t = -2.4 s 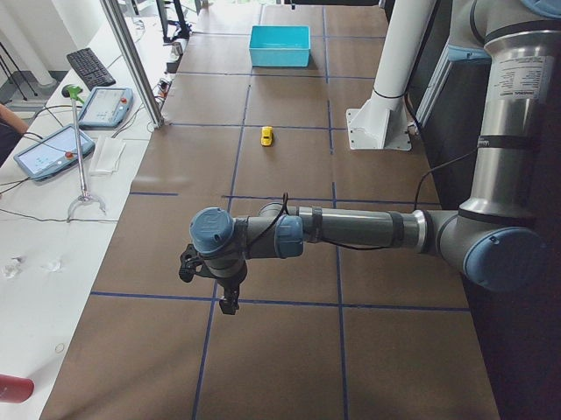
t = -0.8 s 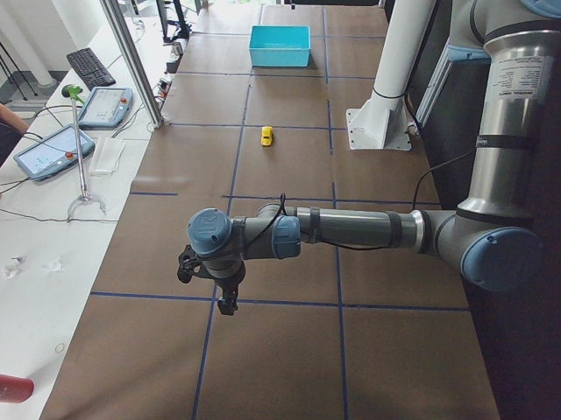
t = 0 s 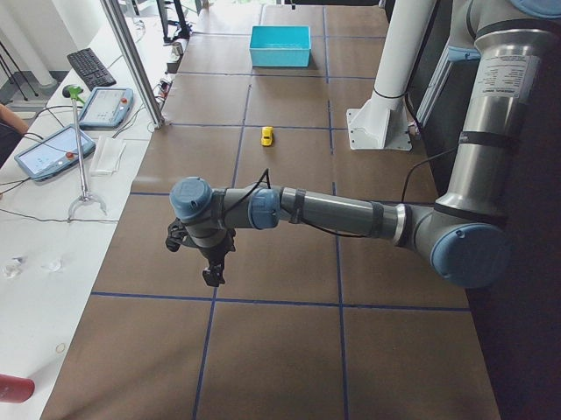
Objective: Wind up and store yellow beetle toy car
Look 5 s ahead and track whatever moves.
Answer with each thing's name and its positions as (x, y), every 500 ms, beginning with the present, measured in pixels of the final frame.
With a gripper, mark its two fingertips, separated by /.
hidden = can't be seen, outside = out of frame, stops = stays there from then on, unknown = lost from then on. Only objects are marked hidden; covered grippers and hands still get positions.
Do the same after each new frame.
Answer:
robot's left gripper: (222, 280)/(232, 251) (210, 222)/(225, 199) (223, 179)/(243, 165) (249, 152)/(273, 147) (259, 138)/(282, 139) (260, 134)/(282, 136) (256, 129)/(277, 130) (258, 127)/(278, 127) (257, 129)/(277, 129) (254, 132)/(274, 132) (252, 132)/(272, 132)

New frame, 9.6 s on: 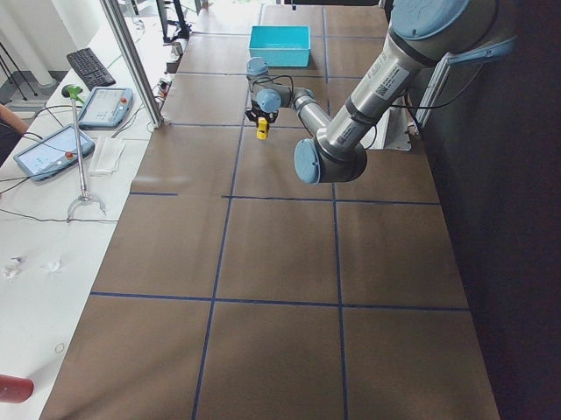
yellow beetle toy car: (262, 129) (262, 132) (262, 135) (262, 140) (262, 150) (264, 147) (266, 137) (269, 126) (274, 93) (277, 73) (277, 73)
robot's left gripper: (259, 127)/(268, 127) (259, 129)/(268, 130) (259, 131)/(268, 132) (259, 136)/(268, 137) (259, 146)/(268, 146) (257, 162)/(266, 162) (253, 177)/(267, 176) (249, 176)/(270, 176) (242, 173)/(264, 172) (240, 167)/(263, 163) (239, 168)/(262, 160)

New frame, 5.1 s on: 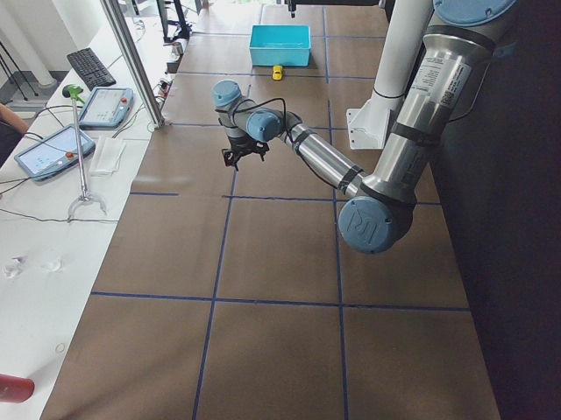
robot's left gripper: (238, 170)/(261, 161) (229, 200)/(249, 183) (224, 241)/(240, 218) (231, 280)/(243, 251) (245, 305)/(253, 273) (245, 311)/(252, 279) (243, 315)/(252, 283) (238, 314)/(249, 282) (233, 309)/(245, 279) stops
robot's right gripper: (292, 16)/(289, 10) (292, 24)/(286, 19) (293, 24)/(284, 18) (291, 29)/(280, 23) (287, 28)/(274, 22) (285, 29)/(272, 23) (280, 27)/(265, 22) (283, 27)/(266, 24) (287, 32)/(269, 31) (287, 47)/(270, 47) (283, 59)/(267, 59)

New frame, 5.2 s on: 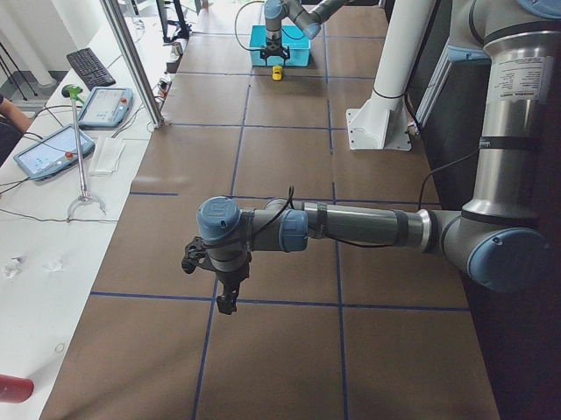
yellow beetle toy car: (277, 73) (277, 73) (277, 70) (276, 65) (277, 59) (282, 49) (287, 38) (287, 41) (286, 43) hidden hidden
robot's left gripper: (234, 309)/(246, 278) (237, 300)/(244, 268) stops
robot's right gripper: (283, 63)/(267, 63) (286, 68)/(269, 69) (285, 70)/(271, 71) (279, 69)/(271, 70) (281, 56)/(273, 56) (286, 42)/(278, 42) (291, 36)/(283, 37) (291, 40)/(284, 41) (288, 45)/(280, 46) stops

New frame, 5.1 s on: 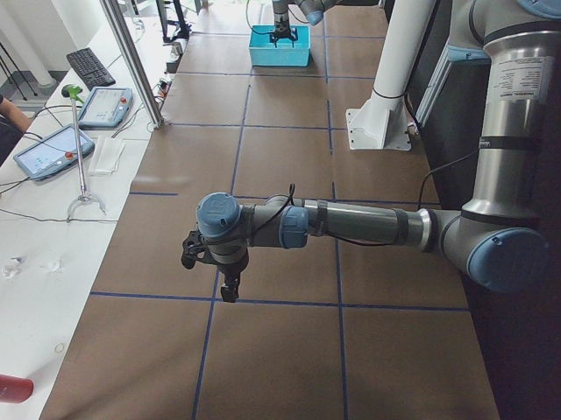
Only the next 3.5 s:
robot's right gripper: (292, 45)/(276, 46) (288, 36)/(272, 37) (283, 11)/(268, 9) outside outside stops

